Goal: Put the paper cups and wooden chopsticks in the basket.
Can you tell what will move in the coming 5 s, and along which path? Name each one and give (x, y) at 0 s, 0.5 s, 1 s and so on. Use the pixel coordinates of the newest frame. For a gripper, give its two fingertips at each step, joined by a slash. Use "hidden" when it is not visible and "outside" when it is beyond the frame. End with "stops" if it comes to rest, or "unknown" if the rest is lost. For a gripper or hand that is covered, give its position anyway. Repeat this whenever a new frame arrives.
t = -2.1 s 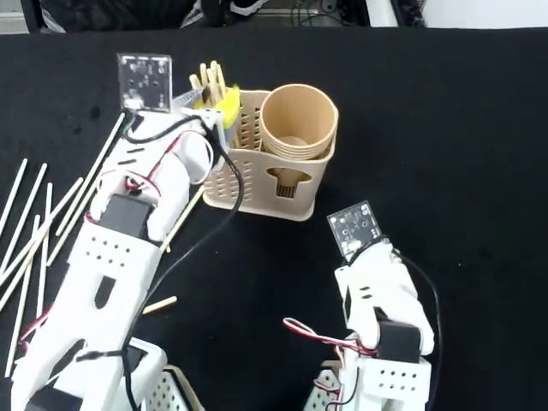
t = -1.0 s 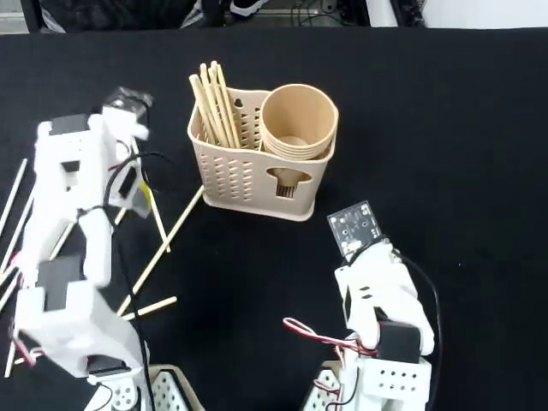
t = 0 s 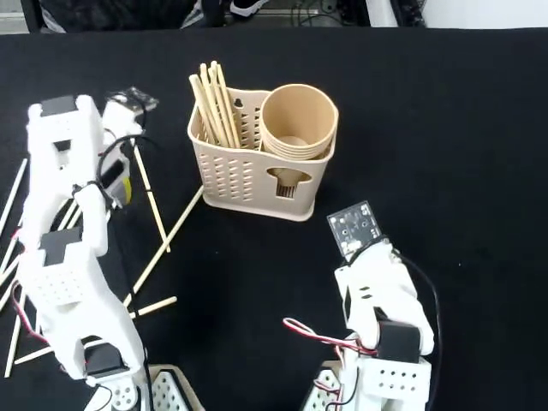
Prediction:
wooden chopstick: (77, 260) (68, 254) (60, 248) hidden (116, 90) (141, 99) (173, 111) (205, 122) stops
wooden chopstick: (149, 189) (149, 189) (149, 189) (149, 189) (149, 189) (149, 189) (149, 189) (149, 189) (149, 189) (147, 190) (138, 191)
wooden chopstick: (38, 235) (31, 234) (25, 232) hidden (24, 231) stops
wooden chopstick: (44, 257) (37, 256) (30, 255) hidden (28, 254) stops
left gripper: (91, 199)/(121, 207) (93, 196)/(113, 203) (95, 194)/(106, 198) (79, 162)/(88, 164) (87, 75)/(99, 74) (110, 64)/(130, 62) (134, 74)/(163, 73) (159, 84)/(197, 83) (133, 121)/(169, 120) (112, 152)/(145, 151) (118, 160)/(136, 160)

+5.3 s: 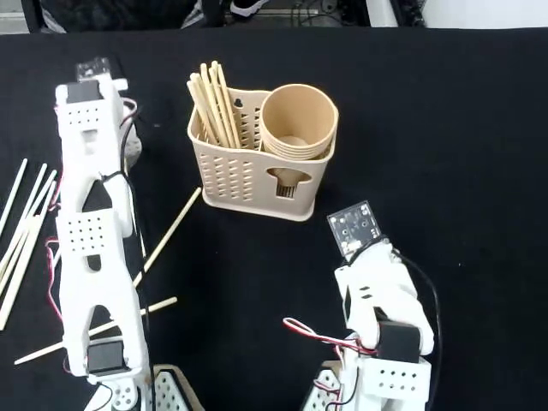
wooden chopstick: (132, 192) (126, 164) (111, 128) (96, 91) (113, 66) (179, 59) (211, 116) stops
wooden chopstick: (84, 206) (84, 206) hidden hidden hidden (84, 206) hidden (84, 206) (85, 205) (89, 198) (98, 187)
left gripper: (122, 164)/(130, 164) (113, 125)/(122, 125) (98, 100)/(108, 98) (82, 75)/(95, 72) (100, 56)/(113, 52) (167, 46)/(176, 45) (168, 108)/(203, 108) (96, 159)/(132, 161) (73, 187)/(102, 192) (84, 191)/(105, 195) (94, 186)/(107, 189)

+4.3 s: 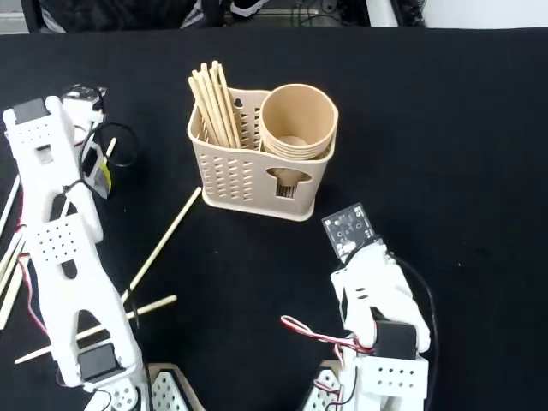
wooden chopstick: (208, 122) (208, 122) (208, 122) (208, 122) (208, 122) hidden (208, 122) (208, 121) (208, 118) (210, 109) (210, 106)
wooden chopstick: (211, 116) (211, 116) (211, 116) (211, 116) (211, 116) hidden (211, 116) (211, 116) (212, 113) (214, 104) (215, 102)
wooden chopstick: (86, 202) (94, 192) (106, 176) (130, 134) (167, 71) (214, 66) (214, 97) (205, 127) (206, 125) (207, 114) (208, 111)
left gripper: (81, 193)/(104, 198) (90, 188)/(106, 192) (102, 176)/(112, 179) (125, 129)/(135, 129) (159, 57)/(174, 55) (207, 53)/(222, 52) (195, 111)/(223, 111) (140, 195)/(174, 206) (136, 224)/(167, 238) (131, 212)/(161, 224) (131, 218)/(162, 228)

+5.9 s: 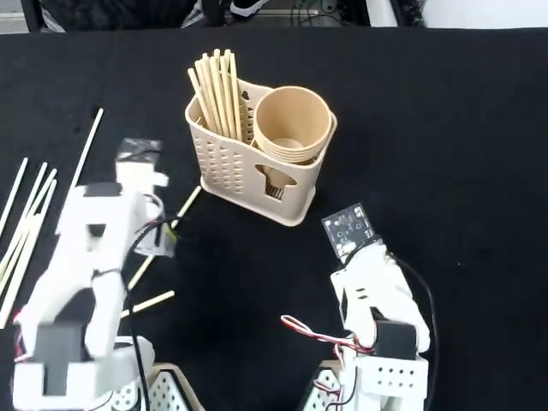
wooden chopstick: (155, 250) (151, 246) (118, 213) (30, 128) (150, 47) (197, 58) (207, 80) (217, 102) (219, 106) stops
wooden chopstick: (95, 326) (95, 330) (100, 347) stops
left gripper: (140, 250)/(170, 255) (141, 246)/(163, 252) (110, 220)/(121, 221) (18, 122)/(33, 112) (140, 39)/(156, 33) (200, 83)/(212, 79) (125, 145)/(149, 143) (51, 207)/(85, 208) (54, 212)/(86, 216) (61, 211)/(90, 216) (63, 201)/(80, 205)

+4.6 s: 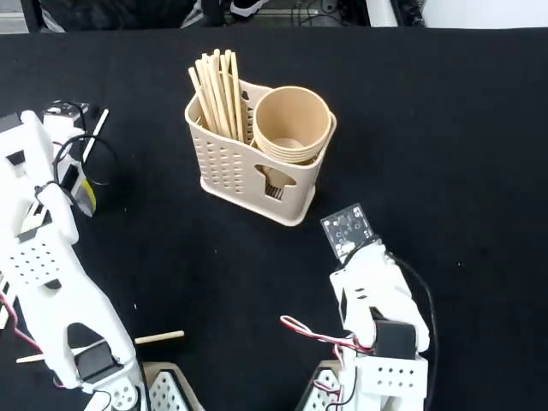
wooden chopstick: (81, 171) (80, 171) (79, 171) (84, 168) (94, 158) (104, 149) (124, 116) (159, 46) (177, 63) (200, 110) (205, 119)
left gripper: (62, 212)/(90, 217) (64, 193)/(84, 196) (70, 167)/(96, 170) (78, 163)/(101, 165) (88, 149)/(107, 151) (99, 136)/(112, 137) (118, 101)/(128, 100) (149, 32)/(160, 29) (164, 52)/(179, 50) (176, 131)/(207, 133) (167, 223)/(192, 238)

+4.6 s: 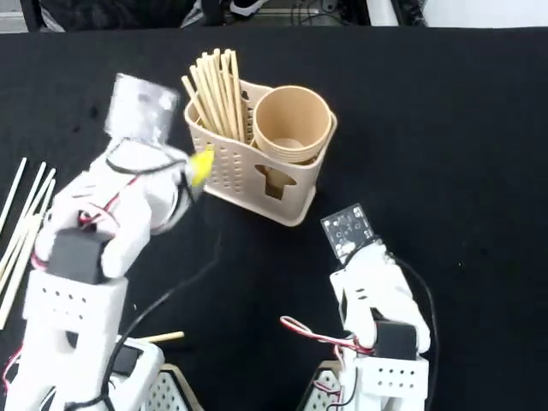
wooden chopstick: (100, 347) (100, 347) (100, 347) (100, 345) (98, 338) (95, 330) (95, 330) (95, 329) (93, 326) (89, 323) (87, 321)
left gripper: (178, 147)/(212, 150) (164, 241)/(187, 260) (152, 319)/(165, 348) (151, 328)/(158, 341) (147, 313)/(154, 324) (144, 276)/(163, 291) (132, 290)/(156, 312) (130, 302)/(148, 323) (129, 299)/(138, 311) (115, 281)/(134, 300) (115, 246)/(160, 282)

